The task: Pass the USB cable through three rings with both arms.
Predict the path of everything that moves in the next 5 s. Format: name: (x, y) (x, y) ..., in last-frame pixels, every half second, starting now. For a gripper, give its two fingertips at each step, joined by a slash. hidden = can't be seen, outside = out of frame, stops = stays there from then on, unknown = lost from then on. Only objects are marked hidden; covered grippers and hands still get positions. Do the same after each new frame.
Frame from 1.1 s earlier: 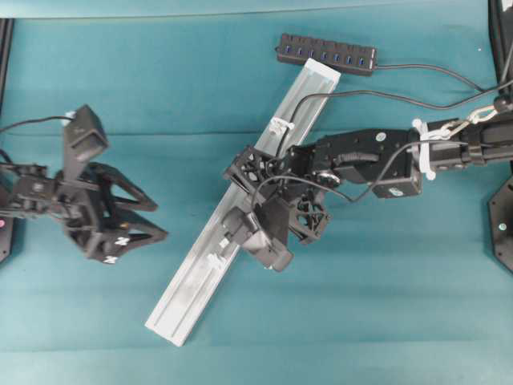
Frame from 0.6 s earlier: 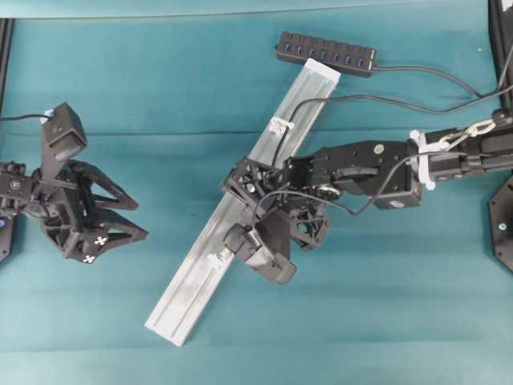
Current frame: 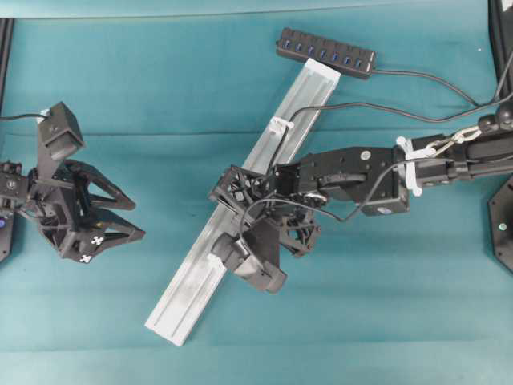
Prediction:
black USB cable: (374, 107) (366, 110) (361, 113) (361, 113) (361, 113) (361, 113) (361, 113) (361, 113) (359, 113) (352, 112) (346, 112)
robot's left gripper: (134, 201)/(146, 234) (134, 206)/(144, 240) (150, 227)/(159, 262) (178, 237)/(188, 272) (202, 252)/(215, 286) (208, 256)/(220, 286) (213, 272)/(215, 275) (212, 272)/(214, 275) (212, 273)/(214, 275) (206, 271)/(208, 274) (194, 281)/(195, 284)
robot's right gripper: (241, 232)/(235, 228) (232, 237)/(227, 232) (227, 246)/(221, 241) (226, 247)/(220, 242) (229, 247)/(223, 243) (228, 247)/(223, 243) (229, 247)/(223, 243) (229, 247)/(223, 243) (239, 252)/(221, 240) (242, 259)/(203, 229) (240, 245)/(202, 213)

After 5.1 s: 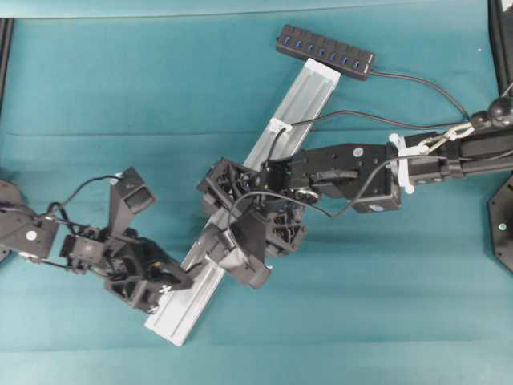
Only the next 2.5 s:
black USB cable: (345, 111) (339, 112) (334, 112) (329, 112) stops
robot's left gripper: (189, 283)/(191, 286) (181, 290)/(183, 293) (174, 307)/(175, 310) (168, 313)/(169, 316) (167, 313)/(168, 316) (159, 309)/(163, 315)
robot's right gripper: (240, 241)/(202, 209) (243, 242)/(205, 210) (242, 241)/(204, 207) (249, 242)/(212, 207) (254, 242)/(217, 207) (254, 244)/(217, 209)

